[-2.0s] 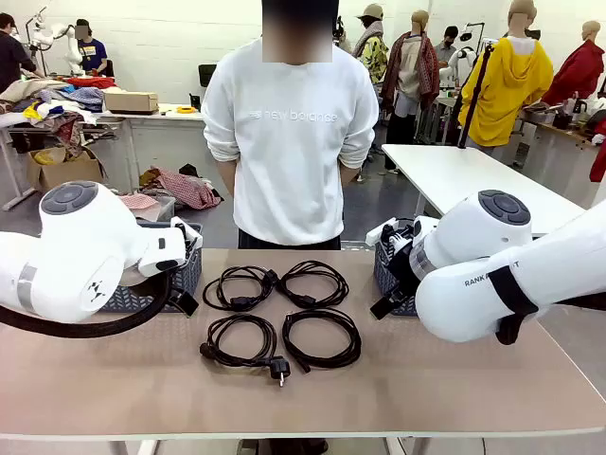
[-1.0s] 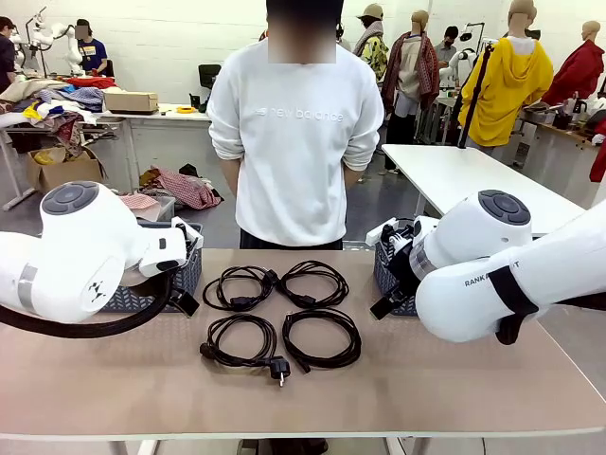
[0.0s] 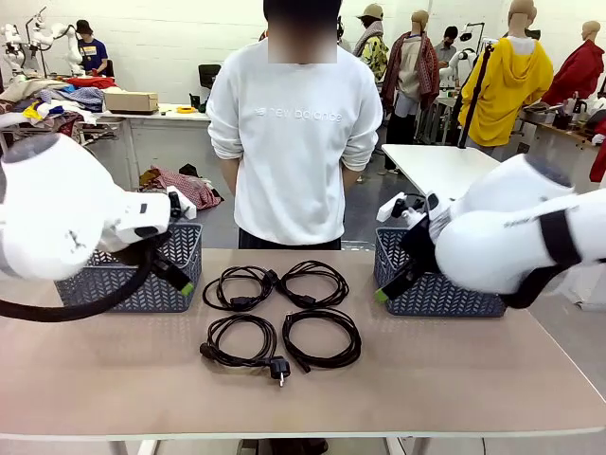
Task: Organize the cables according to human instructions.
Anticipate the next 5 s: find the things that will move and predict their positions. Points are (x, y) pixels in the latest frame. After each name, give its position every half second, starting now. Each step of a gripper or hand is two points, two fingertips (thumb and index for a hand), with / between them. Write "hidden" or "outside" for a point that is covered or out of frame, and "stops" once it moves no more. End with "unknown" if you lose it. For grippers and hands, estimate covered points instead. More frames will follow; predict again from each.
hand on the left: outside outside outside outside outside (231, 235)/(225, 242) (162, 195)/(151, 206) (167, 215)/(151, 238) (168, 215)/(155, 239) (168, 215)/(155, 239) outside
robot's left gripper: (187, 290)/(161, 269) (155, 267)/(140, 246) (131, 257)/(120, 238) (123, 252)/(111, 233) (123, 253)/(110, 234) (123, 253)/(111, 234) (123, 253)/(111, 234) (123, 253)/(111, 234) (123, 253)/(111, 234) (141, 261)/(132, 237) (189, 301)/(191, 272)
robot's right gripper: (402, 274)/(380, 296) (420, 251)/(408, 272) (432, 238)/(422, 257) stops

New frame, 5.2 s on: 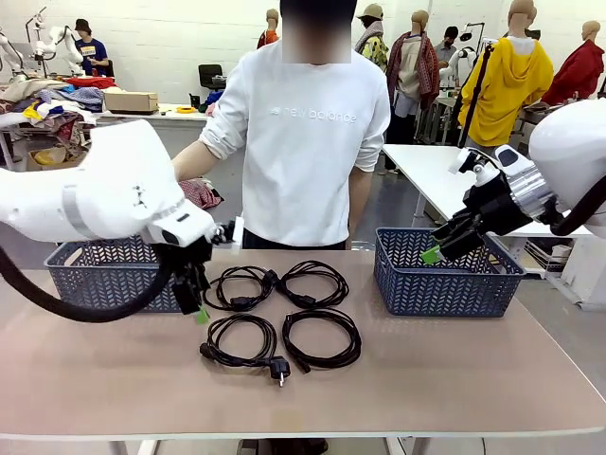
coiled black power cable with plug: (244, 346) (244, 346) (244, 346) (244, 346) (244, 346) (244, 346) (244, 346) (244, 346) (243, 346) (240, 333) (236, 297)
robot's left gripper: (202, 318)/(206, 287) (220, 346)/(226, 313) (220, 346)/(226, 314) (223, 357)/(231, 324) (232, 367)/(240, 335) (238, 374)/(245, 342) (234, 378)/(242, 345) (239, 375)/(244, 355) (241, 366)/(241, 364) (236, 365)/(237, 359) (234, 313)/(235, 307)

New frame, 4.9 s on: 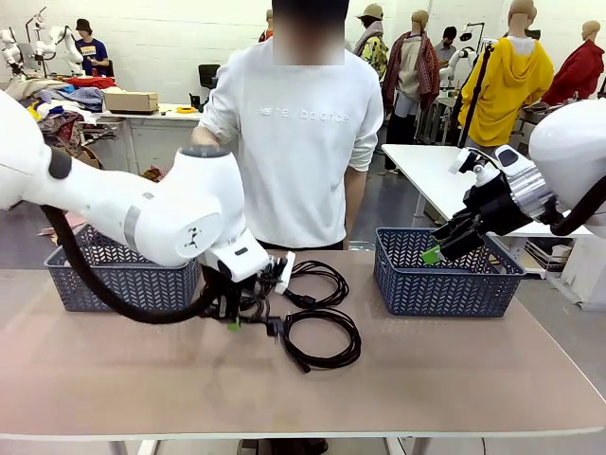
coiled black power cable with plug: (238, 310) (204, 247) (168, 218) (159, 215) (158, 218) (142, 224) (134, 230) (134, 235) (135, 273) (135, 281) (135, 281)
robot's left gripper: (236, 327)/(237, 321) (206, 261)/(207, 255) (161, 229)/(161, 223) (159, 230)/(159, 225) (159, 233)/(160, 228) (138, 235)/(140, 230) (131, 243)/(133, 238) (131, 248)/(133, 242) (126, 254)/(132, 234) (120, 258)/(129, 232) (122, 258)/(131, 231)

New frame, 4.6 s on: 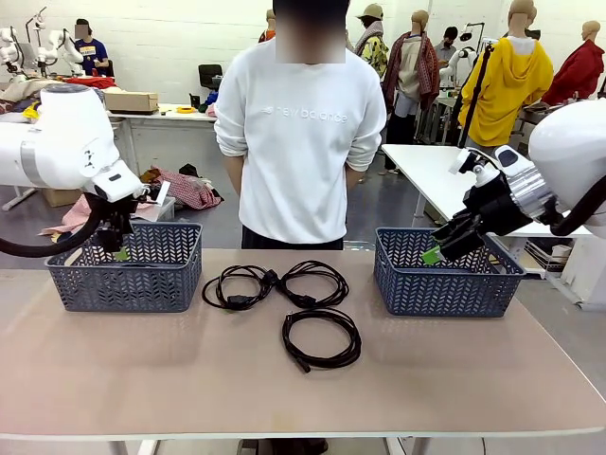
hand on the left: outside outside outside outside outside outside outside (218, 233)/(210, 243) (165, 210)/(151, 228) (174, 220)/(163, 242) (174, 221)/(162, 244)
robot's left gripper: (120, 258)/(129, 231) (123, 257)/(131, 231) (124, 258)/(132, 231) (149, 254)/(152, 227) (173, 272)/(170, 243) (184, 292)/(178, 261) (187, 298)/(180, 267) stops

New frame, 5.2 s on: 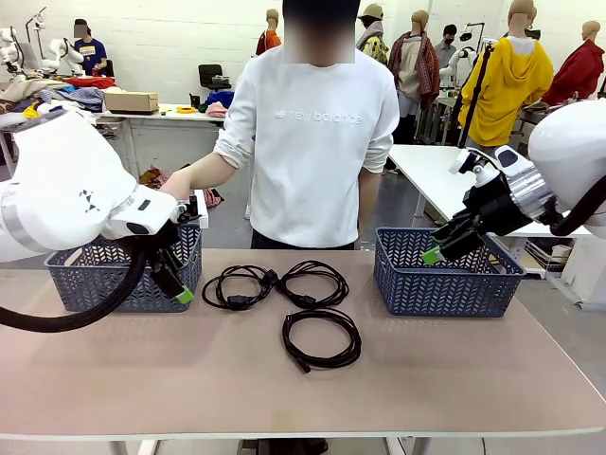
hand on the right: (356, 250)/(357, 259) (355, 250)/(356, 259) (351, 250)/(352, 259) (348, 249)/(348, 258) stops
robot's left gripper: (188, 298)/(180, 268) (216, 284)/(204, 254) (247, 282)/(234, 257) (260, 281)/(246, 259) (262, 282)/(248, 260) (264, 284)/(250, 263) (269, 294)/(252, 273) (267, 301)/(249, 281) (268, 307)/(249, 287) (268, 307)/(251, 290) (267, 305)/(257, 295)

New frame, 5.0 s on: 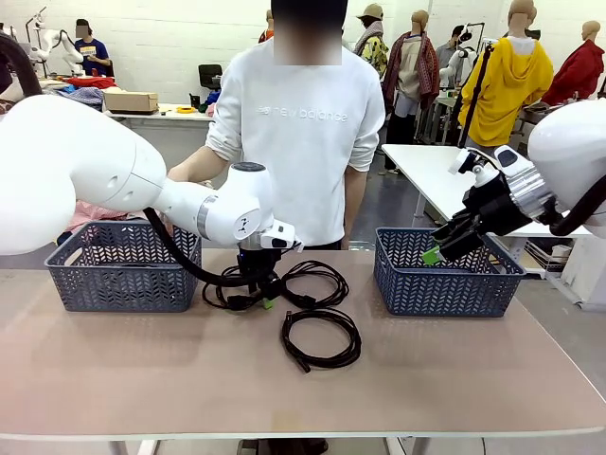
coiled black power cable: (240, 288) (241, 285) (242, 280) (241, 254) (241, 220) (204, 207) (173, 218) (142, 228) (142, 235) (140, 237) (140, 254)
hand on the left: (178, 225)/(171, 239) (179, 225)/(173, 239) outside (233, 231)/(227, 236) outside outside outside outside outside outside outside
robot's left gripper: (267, 305)/(257, 295) (263, 299)/(262, 298) (261, 295)/(258, 292) (258, 270)/(255, 267) (254, 236)/(252, 232) (201, 223)/(200, 219) (159, 237)/(159, 232) (139, 246)/(139, 242) (140, 253)/(140, 249) (138, 254)/(138, 250) (139, 256)/(137, 243)

